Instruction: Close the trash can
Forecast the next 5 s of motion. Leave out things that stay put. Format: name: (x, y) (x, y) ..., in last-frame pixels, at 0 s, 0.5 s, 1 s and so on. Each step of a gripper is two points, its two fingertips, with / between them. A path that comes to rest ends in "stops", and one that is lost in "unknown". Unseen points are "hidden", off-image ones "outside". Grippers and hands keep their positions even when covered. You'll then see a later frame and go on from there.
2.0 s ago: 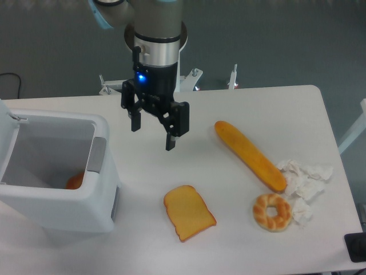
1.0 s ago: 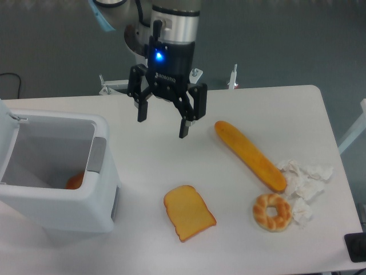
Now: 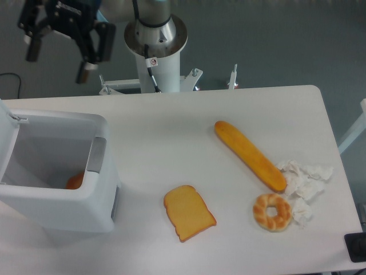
white trash can lid: (5, 137) (5, 137) (5, 137) (5, 137) (5, 137) (5, 137) (5, 137) (5, 137) (5, 130) (10, 130) (22, 142)
gripper: (75, 81)/(28, 60) (20, 53)/outside outside outside outside outside outside outside outside outside (20, 131)/outside

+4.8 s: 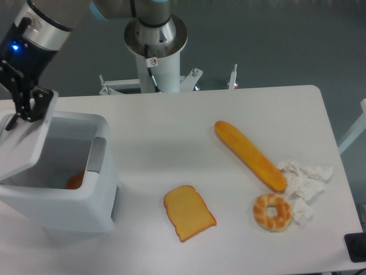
white trash can lid: (19, 140) (28, 146) (33, 147) (35, 148) (37, 149) (39, 149) (41, 150) stops
gripper: (6, 126)/outside (36, 137)/outside (50, 142)/(10, 112) (62, 145)/(23, 116) (64, 147)/(26, 118) (68, 150)/(30, 122) (73, 152)/(35, 124) (74, 153)/(36, 126) (74, 154)/(37, 127) (75, 156)/(37, 129) (77, 158)/(40, 132)

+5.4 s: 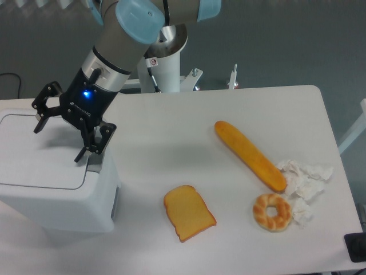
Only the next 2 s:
gripper: (77, 158)/(40, 132) (77, 157)/(39, 131) (86, 157)/(47, 131) (151, 152)/(110, 132) (217, 146)/(176, 133)

